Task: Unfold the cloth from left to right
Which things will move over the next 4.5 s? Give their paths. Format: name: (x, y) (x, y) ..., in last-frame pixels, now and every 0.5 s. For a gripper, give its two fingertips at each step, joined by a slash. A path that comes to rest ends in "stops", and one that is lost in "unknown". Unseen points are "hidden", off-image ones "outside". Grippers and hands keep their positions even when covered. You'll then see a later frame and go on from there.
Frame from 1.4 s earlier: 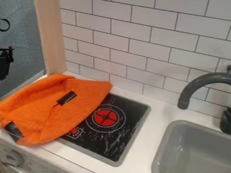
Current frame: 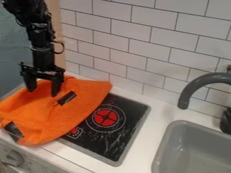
orange cloth: (51, 107) (51, 107) (51, 107) (50, 107) (50, 107) (52, 106) (58, 110) (65, 113) (67, 114) (67, 114)
black robot gripper: (31, 91)/(54, 96) (43, 100)/(64, 105) (47, 105)/(65, 109) (52, 106)/(59, 108) (52, 104)/(57, 106) (57, 100)/(62, 102) (81, 112)/(86, 115) (105, 125)/(109, 128) (103, 127)/(117, 133) (102, 121)/(123, 130)

